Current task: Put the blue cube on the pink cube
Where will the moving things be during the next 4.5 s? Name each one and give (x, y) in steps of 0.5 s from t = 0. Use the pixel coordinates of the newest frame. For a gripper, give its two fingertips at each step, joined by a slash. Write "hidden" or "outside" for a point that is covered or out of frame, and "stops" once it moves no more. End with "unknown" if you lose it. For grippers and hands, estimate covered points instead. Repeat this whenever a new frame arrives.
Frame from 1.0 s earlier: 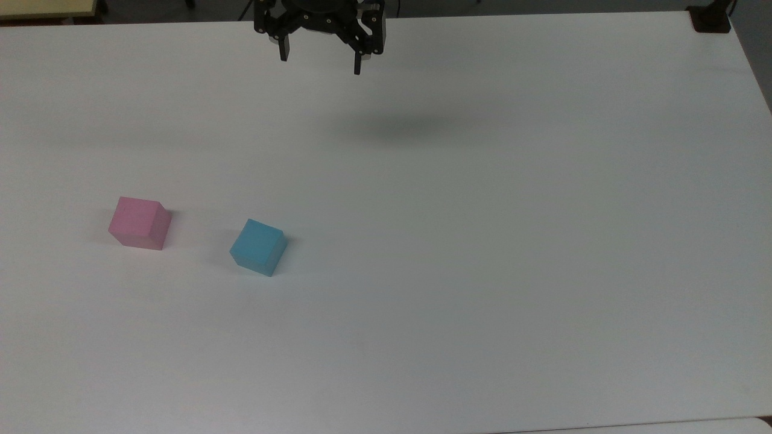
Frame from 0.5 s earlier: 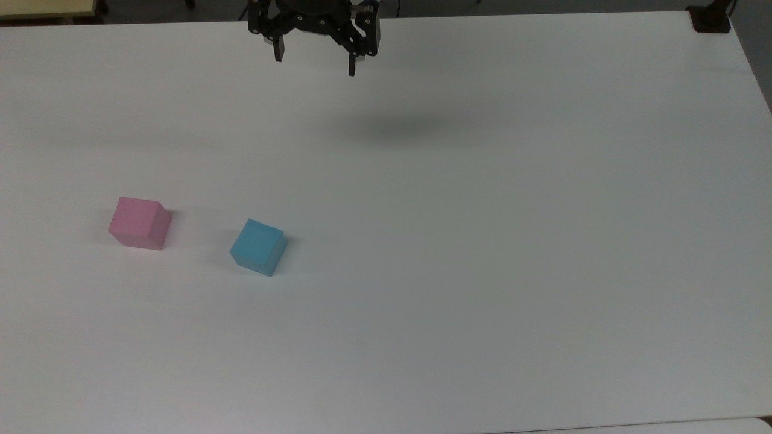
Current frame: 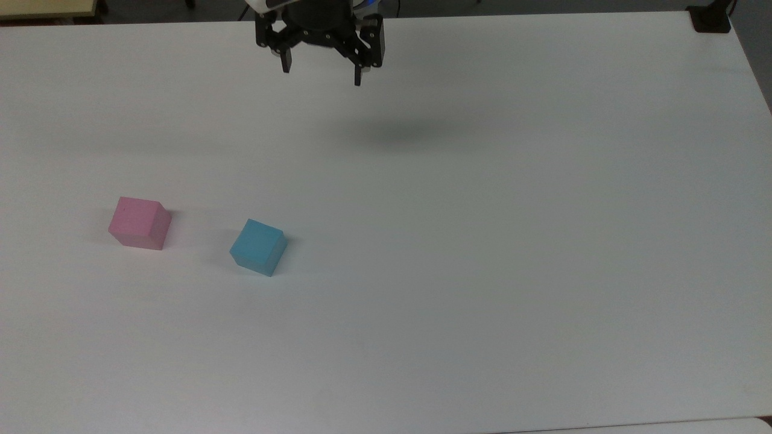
blue cube: (258, 247) (258, 247) (258, 247) (258, 247) (245, 245) (179, 229) (142, 210) (115, 197) stops
gripper: (288, 65)/(353, 77) (266, 148)/(324, 164) (254, 202)/(305, 222) (237, 221)/(286, 242) (244, 238)/(274, 251) (157, 214)/(191, 222) (121, 195)/(156, 202) (101, 186)/(135, 195) (84, 180)/(140, 194) (170, 86)/(238, 99)

